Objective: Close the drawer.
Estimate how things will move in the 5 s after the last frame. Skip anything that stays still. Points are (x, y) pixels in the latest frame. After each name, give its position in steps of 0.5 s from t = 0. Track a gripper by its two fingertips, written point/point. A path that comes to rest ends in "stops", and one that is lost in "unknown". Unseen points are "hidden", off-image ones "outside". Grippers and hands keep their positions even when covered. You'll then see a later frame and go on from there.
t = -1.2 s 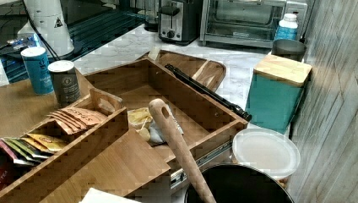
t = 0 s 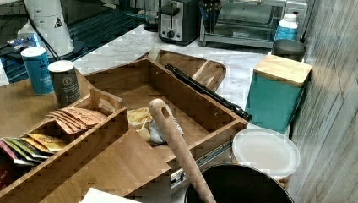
wooden drawer with black handle: (162, 111) (162, 111) (162, 111) (162, 111) (162, 111) (160, 112) (147, 117) (129, 124) (107, 132) (91, 140) (87, 142)
robot gripper: (208, 31)/(212, 33) (211, 47)/(215, 48) (214, 63)/(218, 64) (218, 79)/(221, 80) (214, 89)/(218, 91) (208, 96)/(212, 98) (194, 101)/(199, 103) (178, 107)/(182, 109) (159, 114)/(163, 117) (143, 124)/(147, 127) (140, 126)/(144, 129)

